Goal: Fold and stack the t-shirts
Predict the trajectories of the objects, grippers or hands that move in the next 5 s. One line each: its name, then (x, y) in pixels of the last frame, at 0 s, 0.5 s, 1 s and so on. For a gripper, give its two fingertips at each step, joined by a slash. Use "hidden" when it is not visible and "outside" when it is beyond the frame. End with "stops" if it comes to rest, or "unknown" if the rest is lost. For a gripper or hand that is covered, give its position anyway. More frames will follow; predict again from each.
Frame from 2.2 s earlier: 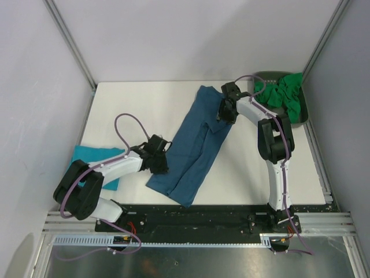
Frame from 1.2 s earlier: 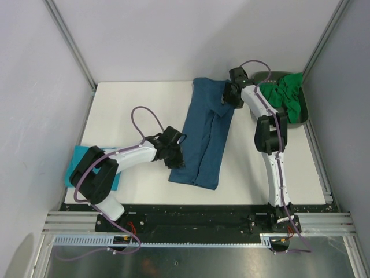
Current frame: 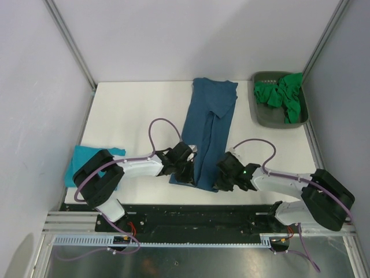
dark blue t-shirt: (206, 134) (208, 136) (209, 137) (209, 137) (209, 137) (209, 137) (209, 138) (208, 139) (209, 130) (210, 123) (210, 117)
robot's left gripper: (195, 185)/(195, 185) (197, 182)/(198, 182) (182, 182)/(184, 182) (176, 184)/(179, 184) (172, 184)/(179, 183) (175, 184)/(180, 184) (178, 186)/(178, 186) (179, 191)/(179, 191) (190, 149)/(190, 149) (192, 124)/(192, 124) (191, 121)/(191, 121)
robot's right gripper: (213, 187)/(214, 187) (217, 190)/(220, 191) (224, 190)/(228, 192) (224, 193)/(228, 195) (223, 192)/(226, 193) (224, 192)/(224, 193) (225, 193)/(225, 193) (229, 193)/(229, 193) (230, 151)/(230, 151) (231, 125)/(231, 125) (231, 120)/(231, 120)

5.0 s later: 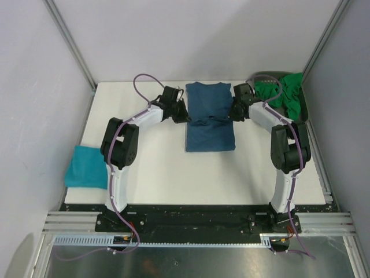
robot's left gripper: (191, 120)/(191, 120) (183, 117)/(186, 115) (198, 125)/(198, 125) (193, 123)/(193, 123) (193, 123)/(193, 123) (192, 123)/(192, 123) (191, 122)/(191, 122) (190, 122)/(190, 122) (182, 124)/(185, 123) (177, 143)/(180, 142) (179, 147)/(183, 146)
robot's right gripper: (231, 119)/(231, 119) (228, 115)/(234, 117) (215, 119)/(215, 119) (215, 121)/(216, 121) (217, 135)/(218, 135) (222, 146)/(222, 146) (224, 143)/(224, 144) (224, 154)/(224, 155) (222, 148)/(224, 150) (228, 149)/(232, 151) (227, 152)/(231, 155)

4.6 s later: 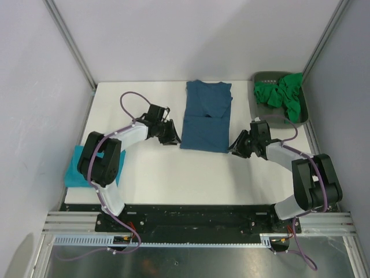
dark blue t-shirt: (207, 116) (207, 116) (207, 116) (207, 116) (207, 116) (207, 116) (200, 128) (199, 144) (200, 139) (201, 125) (203, 118)
robot's left gripper: (178, 144)/(181, 142) (179, 147)/(183, 146) (179, 148)/(183, 147) (181, 149)/(183, 148) (182, 148)/(182, 148) (183, 148)/(183, 148) (176, 162)/(176, 162) (167, 178)/(167, 178) (173, 155)/(173, 155) (181, 106)/(181, 106) (183, 108)/(183, 108)
robot's right gripper: (228, 150)/(232, 152) (227, 152)/(231, 154) (227, 149)/(231, 152) (228, 148)/(231, 151) (227, 149)/(230, 152) (227, 151)/(227, 152) (224, 155)/(224, 155) (221, 182)/(221, 182) (228, 165)/(228, 165) (227, 110)/(227, 110) (222, 107)/(222, 107)

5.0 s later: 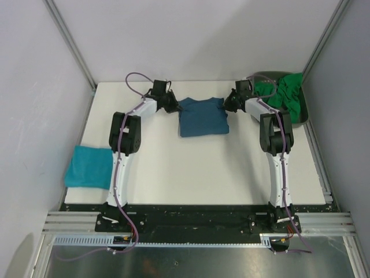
dark blue t-shirt: (203, 118) (202, 146) (198, 166) (194, 152) (194, 152) (194, 152) (194, 152) (197, 150) (203, 144) (207, 141) (202, 141)
robot's left gripper: (183, 109)/(183, 109) (178, 143)/(178, 143) (171, 144)/(171, 144) (163, 124)/(171, 120) (167, 131)/(172, 129) (166, 136)/(170, 135) (170, 134)/(170, 134) (175, 129)/(175, 129) (185, 122)/(185, 122) (184, 126)/(184, 126) (176, 124)/(176, 124)
robot's right gripper: (222, 108)/(222, 108) (222, 138)/(222, 138) (223, 139)/(223, 139) (219, 125)/(228, 129) (212, 131)/(219, 133) (211, 133)/(217, 134) (213, 134)/(215, 134) (218, 129)/(218, 129) (227, 127)/(227, 127) (227, 125)/(227, 125) (223, 122)/(223, 122)

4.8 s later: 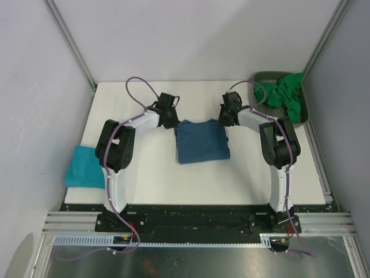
robot's left gripper: (177, 125)/(177, 125) (176, 120)/(176, 120) (169, 117)/(175, 115) (191, 151)/(191, 151) (193, 153)/(193, 153) (194, 152)/(194, 152) (191, 152)/(191, 152) (184, 144)/(184, 144) (175, 150)/(175, 150) (161, 140)/(163, 139) (158, 145)/(159, 144)
robot's right gripper: (221, 124)/(221, 124) (223, 118)/(223, 118) (225, 112)/(227, 113) (215, 155)/(215, 155) (211, 149)/(211, 149) (208, 148)/(208, 148) (211, 148)/(211, 148) (214, 147)/(214, 147) (216, 154)/(217, 155) (219, 129)/(228, 132) (221, 136)/(230, 139)

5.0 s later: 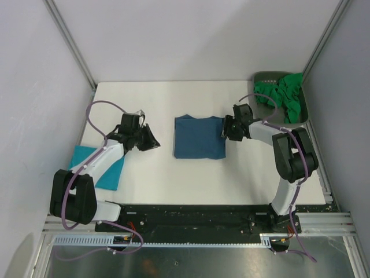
dark blue t-shirt: (199, 138) (206, 139) (213, 142) (217, 146) (218, 147) (223, 148) stops
folded teal t-shirt: (95, 167) (95, 167) (95, 167) (96, 167) (103, 165) (129, 156) (147, 149) stops
robot's left gripper: (158, 145)/(159, 145) (151, 147)/(152, 147) (124, 152)/(130, 149) (118, 157)/(124, 155) (123, 155)/(123, 155) (153, 145)/(153, 145) (167, 137)/(173, 135) (182, 138)/(191, 137) (187, 156)/(195, 155) (189, 159)/(197, 158) (191, 160)/(198, 159)
robot's right gripper: (221, 136)/(229, 139) (223, 138)/(223, 138) (240, 144)/(240, 144) (240, 151)/(240, 151) (242, 150)/(242, 150) (247, 153)/(247, 153) (246, 151)/(250, 153) (247, 141)/(258, 145) (247, 135)/(258, 139) (247, 133)/(255, 137) (251, 136)/(251, 136)

